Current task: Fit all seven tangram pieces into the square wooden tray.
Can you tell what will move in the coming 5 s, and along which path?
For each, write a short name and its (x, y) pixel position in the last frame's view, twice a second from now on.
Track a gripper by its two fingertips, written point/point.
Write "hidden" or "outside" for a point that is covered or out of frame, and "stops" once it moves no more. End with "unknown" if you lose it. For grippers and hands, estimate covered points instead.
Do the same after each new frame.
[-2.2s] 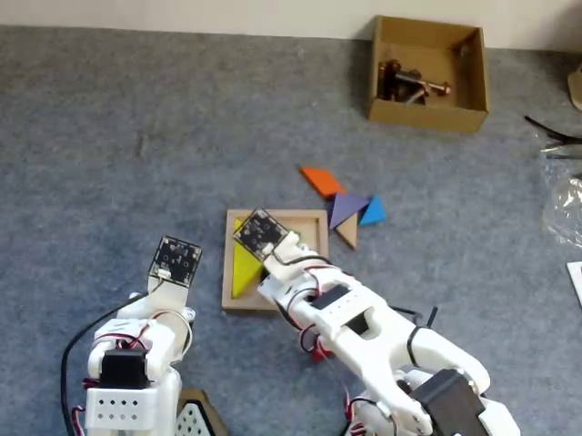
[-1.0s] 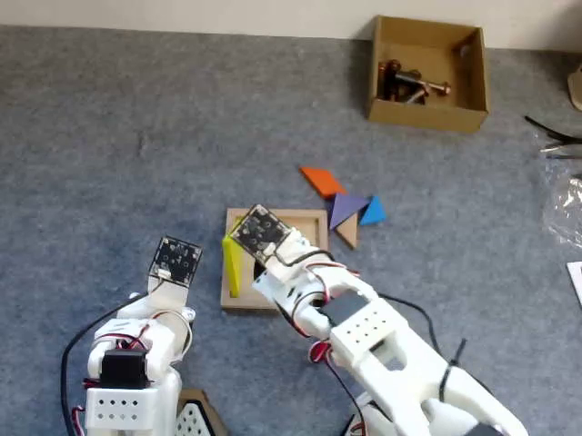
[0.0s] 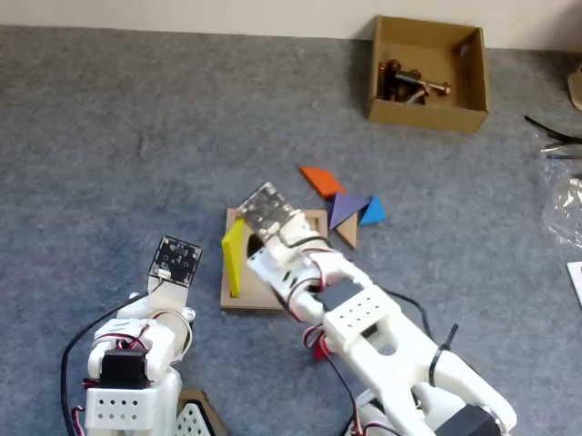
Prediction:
right gripper: (254, 245)/(260, 238) (229, 265)/(236, 258) (213, 267)/(219, 260) (214, 267)/(220, 260) (216, 266)/(223, 259) (221, 264)/(228, 257) (228, 261)/(234, 254) (231, 259)/(237, 252) (235, 258)/(242, 251) (247, 265)/(254, 258) (250, 264)/(256, 257)

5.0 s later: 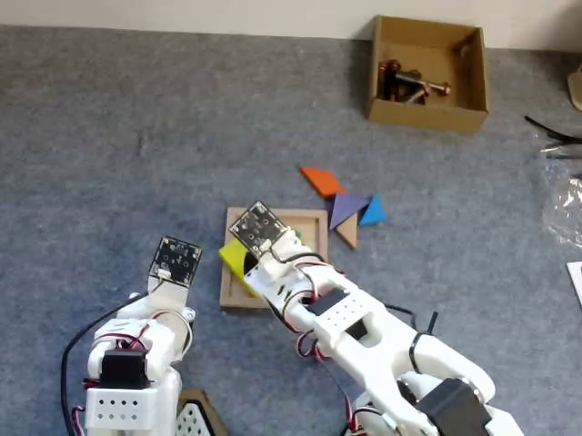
right gripper: (250, 264)/(256, 257) (256, 260)/(263, 253) (265, 260)/(271, 253) (280, 250)/(287, 243) (287, 244)/(294, 238) (285, 243)/(292, 236) (284, 242)/(290, 234) (272, 253)/(277, 246) (261, 252)/(266, 244) (250, 250)/(256, 243) (235, 233)/(242, 227)

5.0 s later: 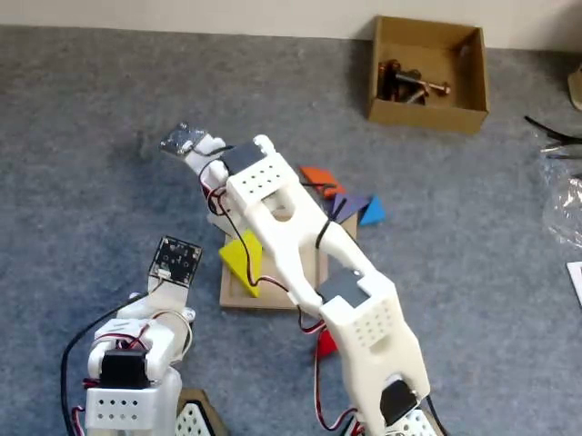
left gripper: (162, 317)/(173, 319) (162, 317)/(173, 319) (162, 317)/(173, 319) (162, 317)/(173, 319) (162, 317)/(173, 319) (150, 316)/(161, 317) (102, 328)/(113, 325) stops
right gripper: (235, 233)/(242, 227) (222, 249)/(229, 243) (226, 243)/(234, 236) (233, 237)/(240, 231) (238, 236)/(246, 230) (238, 236)/(246, 230) (236, 246)/(243, 240) (235, 247)/(242, 240) (234, 246)/(241, 240) (229, 248)/(236, 242) (221, 266)/(228, 261)

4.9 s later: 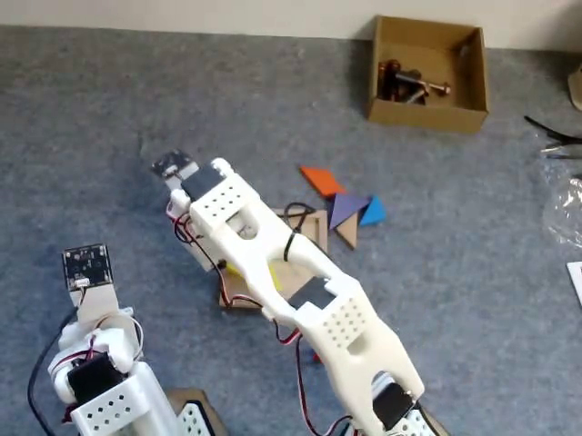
yellow triangle: (252, 259) (252, 261) (253, 264) (254, 266) (257, 270) (261, 274) (262, 275) (262, 276) (256, 277) (250, 279) (248, 279)
right gripper: (220, 266)/(227, 261) (224, 268)/(231, 262) (227, 269)/(235, 264) (231, 271)/(238, 265) (237, 277)/(244, 271) (243, 283)/(250, 277) (247, 286)/(253, 279) (247, 286)/(254, 280) (240, 286)/(246, 280) (230, 287)/(237, 281) (230, 279)/(236, 272)

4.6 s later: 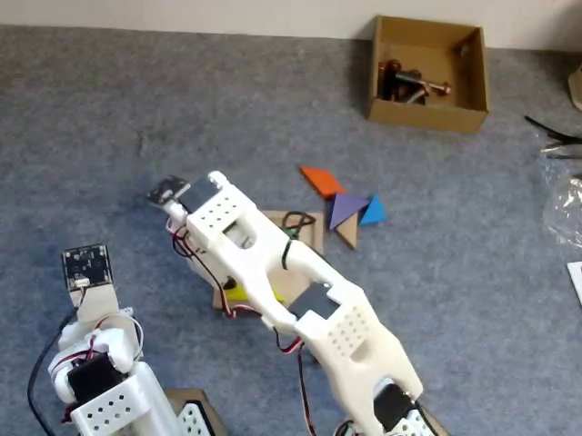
right gripper: (228, 287)/(235, 281) (230, 277)/(237, 270) (258, 242)/(266, 236) (338, 211)/(347, 207) (366, 213)/(376, 211) (366, 213)/(375, 211) (358, 216)/(367, 213) (328, 231)/(336, 226) (321, 252)/(326, 244) (303, 260)/(307, 246) (294, 264)/(298, 241)

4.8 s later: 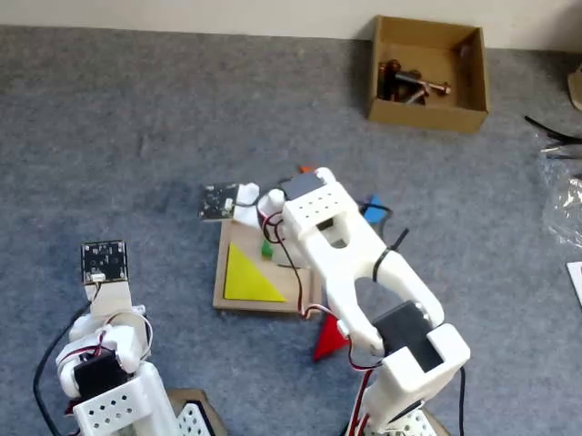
green square: (279, 243) (279, 243) (279, 243) hidden hidden hidden hidden (284, 233) (284, 233) (285, 236) (291, 243)
right gripper: (296, 264)/(299, 243) (291, 263)/(296, 237) (286, 262)/(292, 230) (279, 259)/(286, 228) (276, 259)/(283, 228) (278, 256)/(286, 227) (287, 245)/(294, 225) (282, 240)/(291, 224) (273, 237)/(283, 223) (273, 235)/(282, 224) (281, 242)/(288, 233)

